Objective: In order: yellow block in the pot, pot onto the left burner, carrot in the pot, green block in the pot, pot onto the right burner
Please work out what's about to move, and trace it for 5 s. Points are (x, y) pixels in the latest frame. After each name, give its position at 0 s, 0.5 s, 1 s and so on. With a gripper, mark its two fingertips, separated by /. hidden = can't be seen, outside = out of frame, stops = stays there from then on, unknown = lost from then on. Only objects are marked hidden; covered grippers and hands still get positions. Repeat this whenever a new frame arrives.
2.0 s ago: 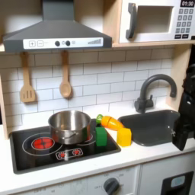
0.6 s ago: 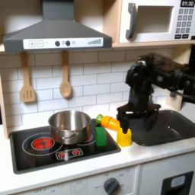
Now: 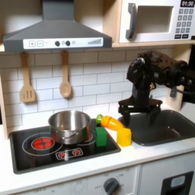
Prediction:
gripper: (128, 123)/(146, 122) (131, 120)/(149, 119) (131, 120)/(149, 119) (117, 117)/(135, 119) (126, 126)/(143, 125) (129, 130)/(145, 130) (129, 132)/(145, 131) (123, 129)/(139, 127) (121, 131)/(136, 129) (120, 136)/(135, 134) (121, 137)/(133, 135)

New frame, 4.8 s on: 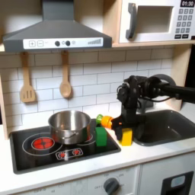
yellow block: (125, 136) (125, 136) (123, 132) (113, 120) (96, 113) (85, 117) (79, 121) (74, 122) (67, 125) stops
gripper: (120, 137)/(134, 135) (121, 137)/(132, 135) (121, 133)/(131, 131) (109, 120)/(120, 119) (92, 113)/(103, 111) (80, 117)/(91, 114) (74, 120)/(85, 117) (72, 122)/(79, 120) (73, 119)/(73, 119) (68, 119)/(76, 117) (61, 124)/(77, 119)

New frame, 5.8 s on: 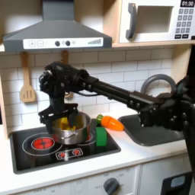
yellow block: (67, 125) (67, 125) (69, 125) (75, 124) (83, 126) (84, 128) (81, 130) (76, 130) (73, 125) (68, 128) (63, 128)
steel pot: (70, 127) (70, 127) (72, 127) (77, 127) (83, 129) (84, 130) (81, 133) (77, 133) (74, 128) (69, 131) (65, 131)
green block: (101, 136) (101, 136) (101, 136) (102, 137) (106, 138) (108, 138) stops
gripper: (52, 128)/(69, 123) (51, 132)/(67, 127) (52, 132)/(68, 128) (58, 131)/(62, 130) (62, 131)/(63, 130) (64, 132)/(64, 132) (61, 136)/(61, 136) (56, 135)/(57, 135) (52, 128)/(52, 128) (46, 132)/(47, 132) (42, 132)/(43, 132)

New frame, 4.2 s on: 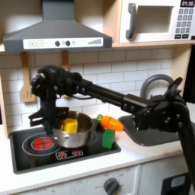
yellow block: (70, 126) (66, 128) (60, 127) (55, 127) (55, 131) (55, 134) stops
steel pot: (72, 129) (68, 132) (62, 130) (57, 130) (56, 134) (56, 136) stops
gripper: (50, 130)/(50, 129) (46, 132)/(46, 132) (40, 131)/(40, 131) (35, 131)/(35, 131) (34, 136)/(34, 136) (34, 138)/(36, 137) (31, 134)/(44, 129) (43, 110)/(60, 108) (68, 108)/(84, 106) (86, 110)/(101, 109) (94, 110)/(109, 109)

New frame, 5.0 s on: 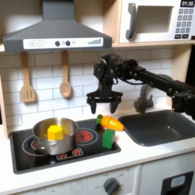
toy carrot: (110, 123) (110, 123) (112, 122) (113, 121) (115, 120) stops
gripper: (94, 110)/(109, 109) (100, 111)/(114, 109) (105, 114)/(119, 112) (109, 119)/(121, 116) (109, 122)/(122, 119) (105, 127)/(119, 125) (103, 127)/(118, 125) (103, 122)/(117, 121) (103, 121)/(118, 121) (103, 120)/(118, 119) (108, 119)/(122, 119)

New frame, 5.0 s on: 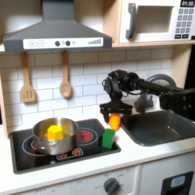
toy carrot: (115, 120) (116, 121) (121, 123) (120, 118) (113, 113) (102, 115) (91, 117) (83, 119) (77, 119) (72, 118) (71, 120)
gripper: (108, 119)/(122, 119) (109, 121)/(123, 121) (114, 123)/(124, 124) (113, 117)/(124, 117) (106, 112)/(117, 112) (92, 116)/(104, 115) (82, 115)/(95, 113) (74, 118)/(86, 115) (67, 119)/(80, 116) (63, 117)/(76, 115) (63, 119)/(75, 117)

